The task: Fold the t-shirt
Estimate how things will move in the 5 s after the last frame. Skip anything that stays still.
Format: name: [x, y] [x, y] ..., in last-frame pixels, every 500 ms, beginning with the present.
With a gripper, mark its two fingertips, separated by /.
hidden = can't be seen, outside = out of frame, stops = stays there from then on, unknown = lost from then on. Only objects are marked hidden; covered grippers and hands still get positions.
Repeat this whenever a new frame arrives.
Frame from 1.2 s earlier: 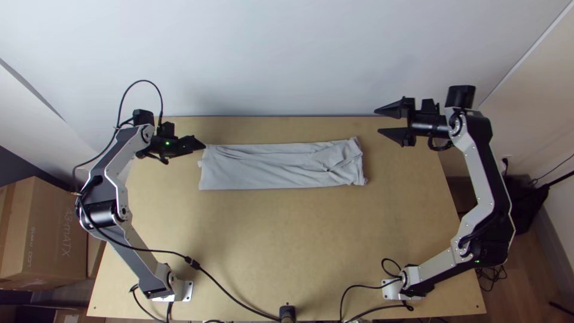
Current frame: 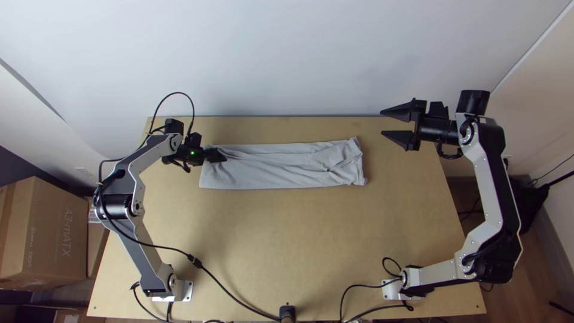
light grey t-shirt: [283, 165] [271, 168] [230, 170] [242, 166] [260, 163] [266, 164] [270, 168] [270, 168] [270, 168] [270, 168] [281, 163]
robot's left gripper: [215, 165]/[229, 162] [196, 177]/[210, 171] [155, 170]/[171, 163] [187, 150]/[207, 150] [228, 144]/[249, 145] [251, 147]/[272, 149] [277, 152]/[298, 158] [267, 123]/[291, 127] [198, 99]/[226, 99] [150, 100]/[181, 98] [133, 105]/[164, 102]
robot's right gripper: [378, 110]/[380, 132] [376, 118]/[378, 140] [376, 121]/[378, 142] [377, 120]/[379, 141] [377, 125]/[379, 146] [376, 135]/[378, 155] [367, 150]/[372, 169] [335, 166]/[348, 180] [305, 154]/[323, 163] [291, 157]/[309, 164] [291, 158]/[308, 166]

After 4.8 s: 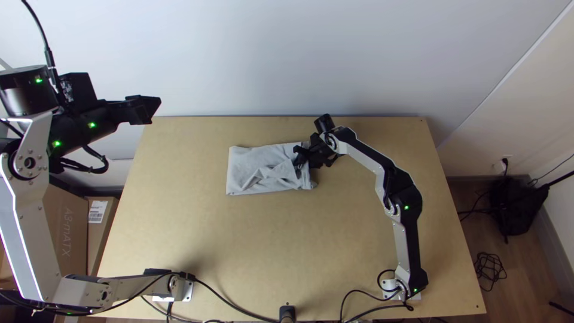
light grey t-shirt: [270, 168] [305, 154] [362, 138] [384, 140] stops
robot's left gripper: [136, 104]/[167, 101] [134, 108]/[165, 104] [134, 108]/[165, 104] [136, 105]/[167, 101] [139, 108]/[169, 104] [131, 108]/[162, 104] [98, 103]/[131, 95] [60, 137]/[102, 135] [104, 183]/[141, 184] [138, 190]/[166, 189] [151, 197]/[176, 194]
robot's right gripper: [287, 162]/[304, 168] [323, 141]/[337, 153] [390, 135]/[399, 152] [417, 138]/[429, 155] [397, 146]/[415, 158] [414, 170]/[439, 174] [454, 120]/[491, 126] [477, 122]/[523, 126] [439, 170]/[476, 169] [407, 184]/[437, 183] [382, 195]/[407, 195]

